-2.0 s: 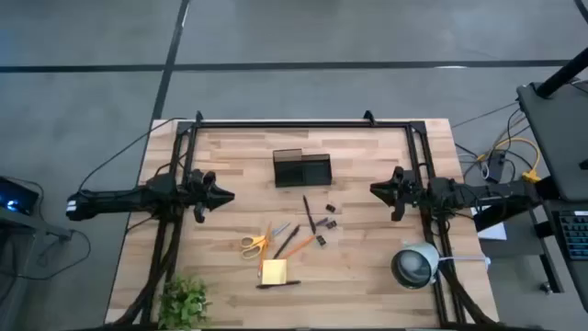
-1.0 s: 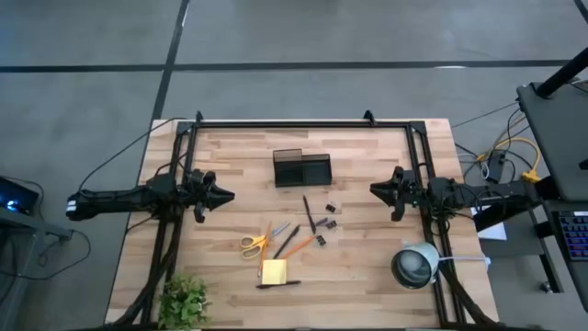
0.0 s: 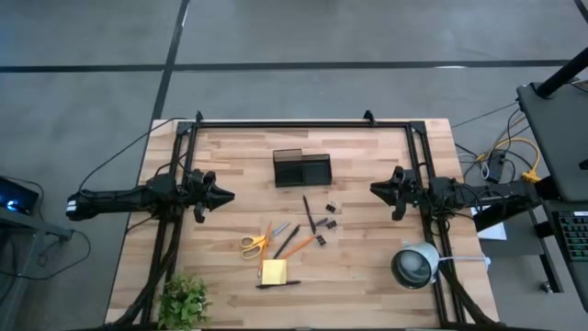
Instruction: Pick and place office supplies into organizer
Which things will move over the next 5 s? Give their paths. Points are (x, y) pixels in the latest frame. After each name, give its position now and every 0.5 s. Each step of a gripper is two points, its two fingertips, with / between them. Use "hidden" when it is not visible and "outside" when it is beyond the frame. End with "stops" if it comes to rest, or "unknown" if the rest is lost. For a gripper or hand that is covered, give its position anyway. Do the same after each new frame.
robot's right gripper: (369, 188)/(369, 186) (363, 168)/(363, 167) (370, 177)/(373, 175) (362, 172)/(366, 170) (367, 171)/(370, 168) (354, 200)/(362, 193) (342, 201)/(348, 197) (332, 212)/(336, 205) (330, 207)/(333, 202) (330, 208)/(332, 205) (328, 208)/(329, 208)

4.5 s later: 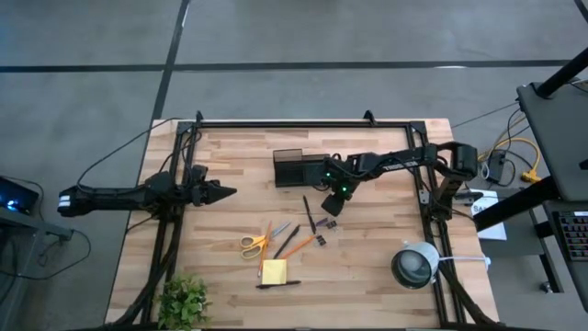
robot's right gripper: (330, 208)/(332, 205) (328, 208)/(329, 208) (293, 181)/(293, 181) (280, 174)/(280, 174) (283, 178)/(287, 173) (328, 209)/(327, 199) (336, 217)/(333, 207) (333, 224)/(330, 215) (331, 229)/(329, 221) (331, 227)/(329, 221) (328, 217)/(328, 217)

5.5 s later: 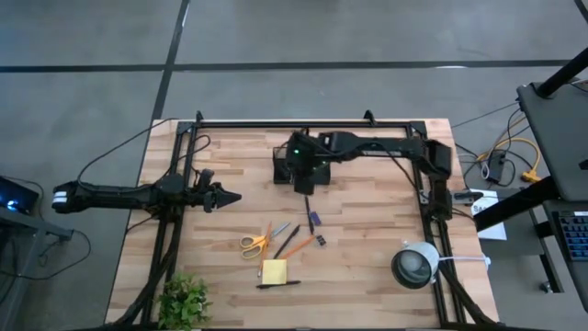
robot's right gripper: (294, 173)/(294, 173) (286, 165)/(287, 162) (316, 201)/(313, 193) (329, 237)/(324, 227) (324, 248)/(321, 234) (319, 249)/(322, 236) (318, 249)/(322, 237) (316, 245)/(320, 235) (319, 241)/(320, 238) (309, 220)/(309, 220) (293, 172)/(293, 172)

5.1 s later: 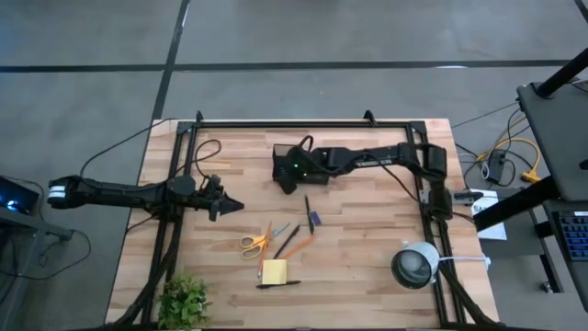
robot's right gripper: (290, 172)/(290, 172) (284, 161)/(286, 160) (308, 204)/(307, 195) (304, 203)/(312, 199) (316, 221)/(323, 216) (313, 218)/(319, 215) (314, 220)/(320, 216) (312, 221)/(318, 217) (314, 223)/(316, 222) (298, 198)/(300, 197) (284, 173)/(287, 171)

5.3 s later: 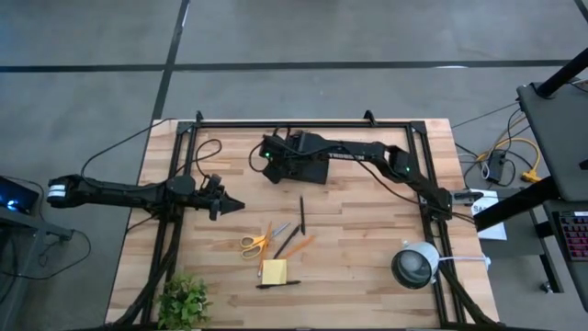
robot's left gripper: (244, 204)/(244, 205) (244, 203)/(244, 204) (247, 202)/(247, 203) (240, 221)/(240, 221) (234, 215)/(233, 218) (241, 209)/(242, 213) (261, 210)/(263, 214) (268, 221)/(272, 224) (269, 230)/(274, 231) (265, 252)/(270, 253) (269, 255)/(274, 257)
robot's right gripper: (278, 160)/(285, 153) (306, 200)/(311, 193) (305, 215)/(309, 207) (279, 214)/(277, 211) (275, 230)/(268, 222) (285, 213)/(286, 201) (337, 203)/(345, 193) (362, 193)/(370, 184) stops

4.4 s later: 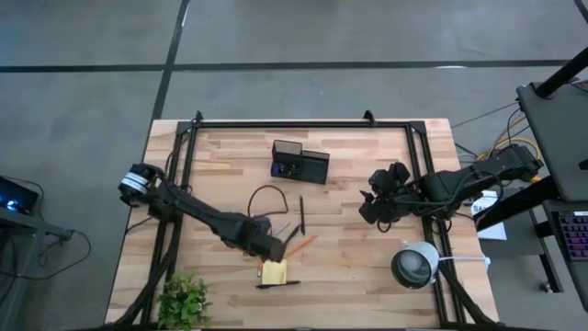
orange wooden pencil: (265, 249) (265, 249) (265, 249) (266, 249) (269, 249) (268, 248) (265, 239) (261, 219) (259, 200) stops
robot's left gripper: (265, 249)/(270, 251) (269, 255)/(274, 257) (262, 257)/(267, 259) (264, 257)/(269, 258) (265, 257)/(270, 259) (264, 255)/(265, 255) (268, 247)/(268, 247) (247, 198)/(247, 198) (250, 179)/(250, 179) (259, 200)/(261, 202) (260, 188)/(260, 188)
robot's right gripper: (361, 191)/(368, 182) (361, 192)/(368, 183) (361, 191)/(368, 182) (361, 191)/(368, 182) (361, 191)/(369, 182) (361, 191)/(368, 182) (361, 191)/(369, 182) (362, 191)/(369, 181) (362, 190)/(369, 181) (347, 200)/(353, 192) (320, 193)/(320, 193)

